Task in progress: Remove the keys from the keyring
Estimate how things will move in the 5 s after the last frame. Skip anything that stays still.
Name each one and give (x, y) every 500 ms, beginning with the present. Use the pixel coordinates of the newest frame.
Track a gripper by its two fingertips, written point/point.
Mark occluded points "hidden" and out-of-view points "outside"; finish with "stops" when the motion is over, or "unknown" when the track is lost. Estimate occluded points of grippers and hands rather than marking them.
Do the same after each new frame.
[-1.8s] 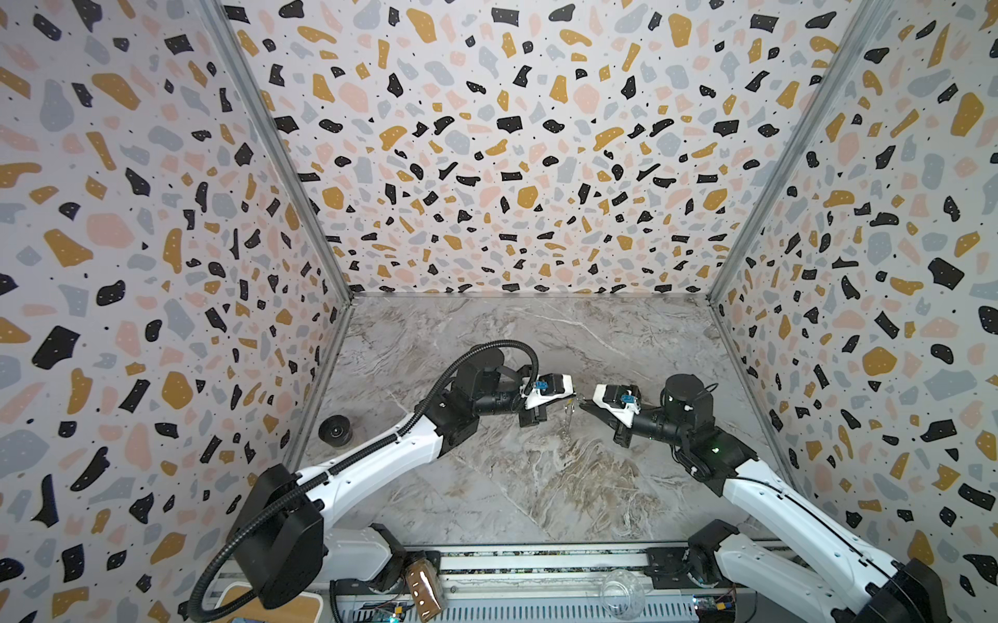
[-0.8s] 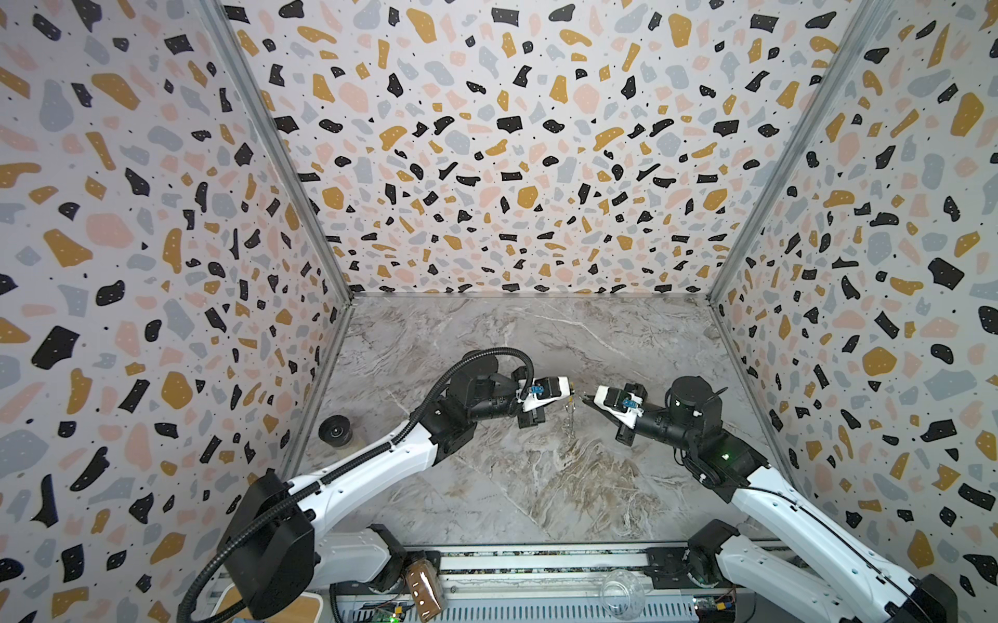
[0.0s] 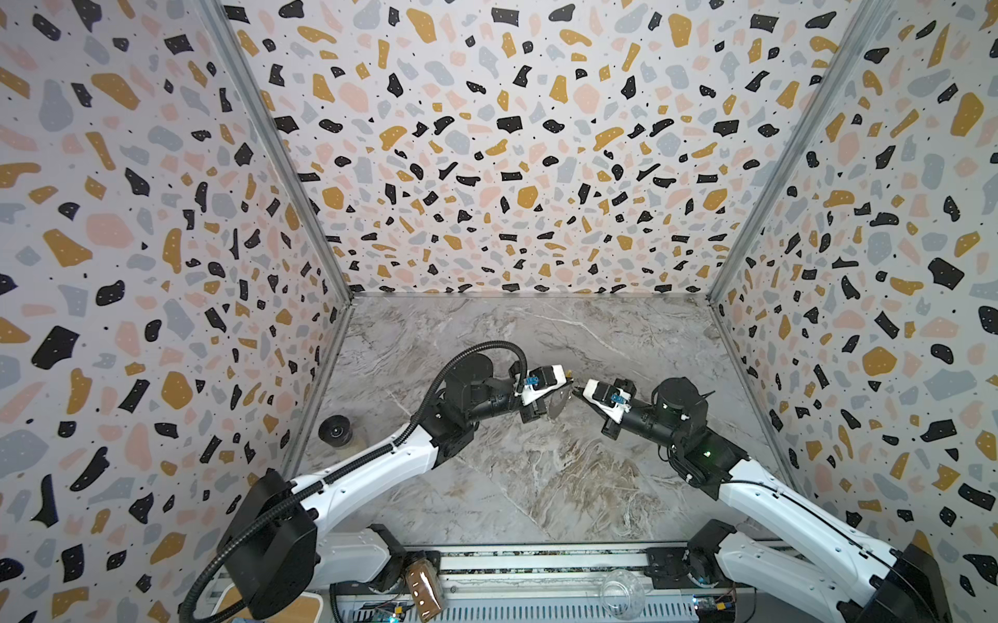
metal keyring: (558, 400) (560, 400) (561, 400) (563, 401) (565, 403) (566, 402) (566, 401) (566, 399) (568, 389) (568, 374) (565, 375)
robot's left gripper: (570, 378)/(570, 379) (570, 381)/(570, 381) (567, 380)/(567, 380) (567, 381)/(567, 382) (568, 383)/(568, 383) (569, 379)/(569, 380) (570, 380)/(570, 381) (572, 378)/(572, 379) (573, 380)/(574, 380) (564, 364)/(567, 374) (544, 348)/(552, 362)
robot's right gripper: (573, 391)/(574, 389) (571, 394)/(572, 393) (578, 393)/(579, 392) (582, 390)/(583, 388) (584, 389)/(585, 387) (584, 383)/(585, 381) (588, 381)/(589, 380) (589, 377)/(590, 375) (587, 376)/(587, 375) (584, 360)/(584, 359) (581, 358)/(582, 356)

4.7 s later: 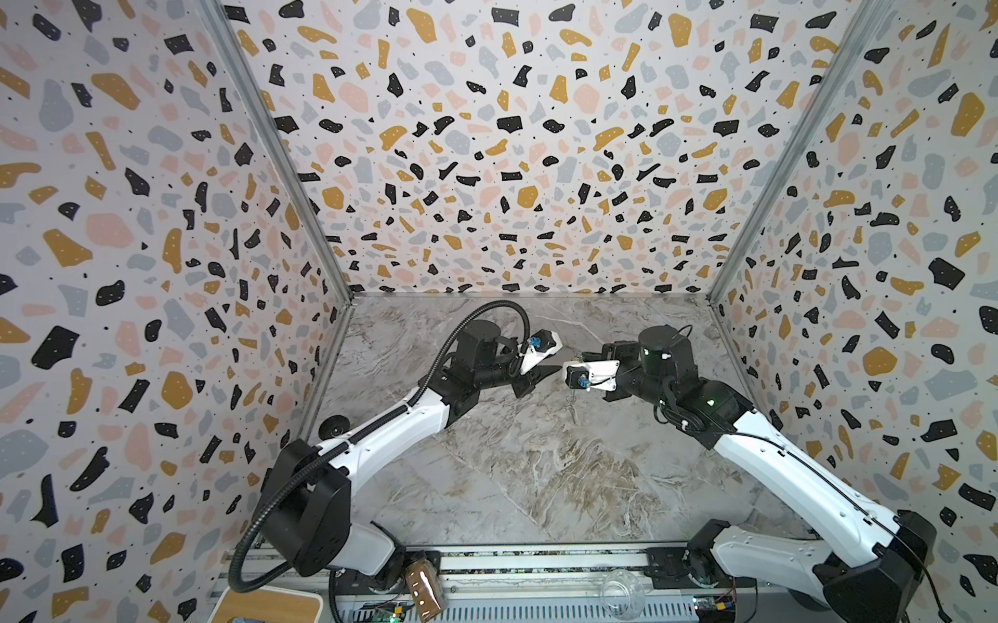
metal keyring: (568, 368) (563, 380) (559, 393) (561, 391) (564, 385) stops
yellow-headed key: (579, 360) (571, 371) stops
robot's left gripper: (555, 356)/(561, 369) (537, 350)/(547, 364) (542, 372)/(552, 386) (549, 381)/(559, 394) (552, 375)/(562, 386) (556, 374)/(566, 384) (562, 367)/(572, 376) (560, 363)/(572, 372) (556, 372)/(568, 381) stops
robot's right gripper: (583, 355)/(583, 353) (580, 358)/(580, 356) (580, 367)/(580, 366) (574, 364)/(575, 363) (570, 364)/(571, 362) (570, 364)/(570, 362) (570, 364)/(571, 363) (569, 364)/(569, 362) (569, 372)/(570, 370) stops

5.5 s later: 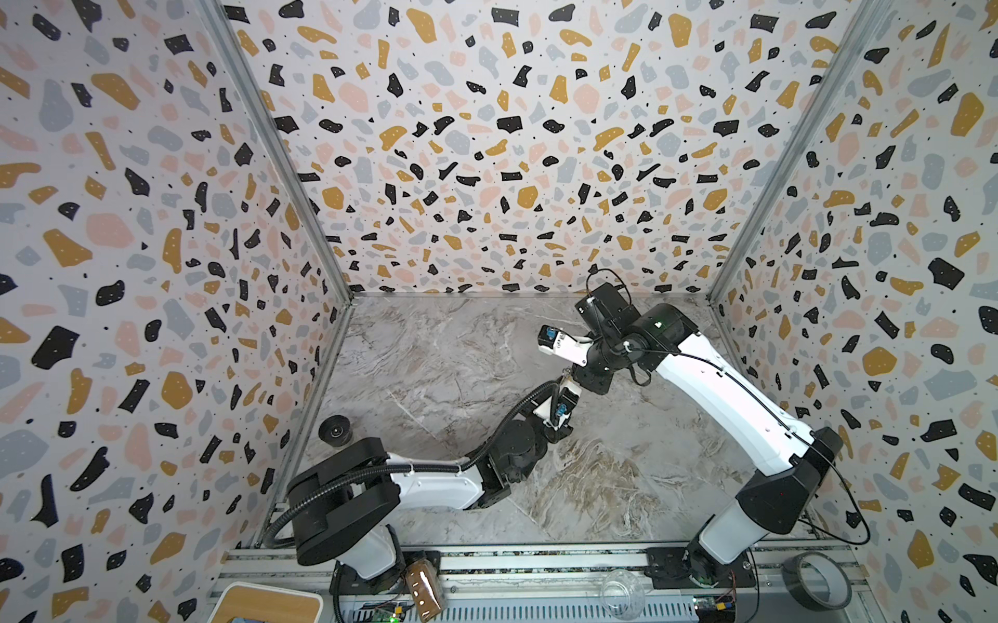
yellow-headed key: (568, 375) (571, 374) (571, 373) (571, 372) (571, 373) (572, 374) (572, 374) (574, 378) (576, 385) (578, 392) (580, 398)
robot's left gripper: (562, 378)/(572, 385) (565, 378)/(569, 381) (562, 375)/(567, 378) (561, 373)/(570, 379) (561, 371)/(571, 378) (565, 373)/(571, 377) (567, 374)/(568, 375) (565, 378)/(566, 378) (568, 380)/(568, 381) (569, 388)/(569, 388) (571, 397)/(572, 398)

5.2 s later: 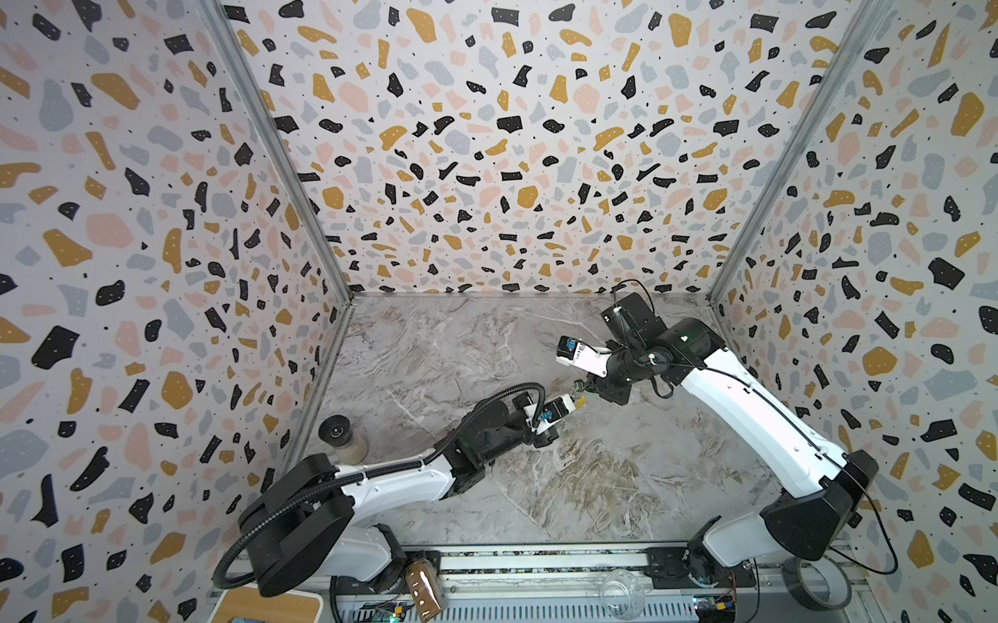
yellow-headed key: (580, 400) (583, 409) (587, 415) stops

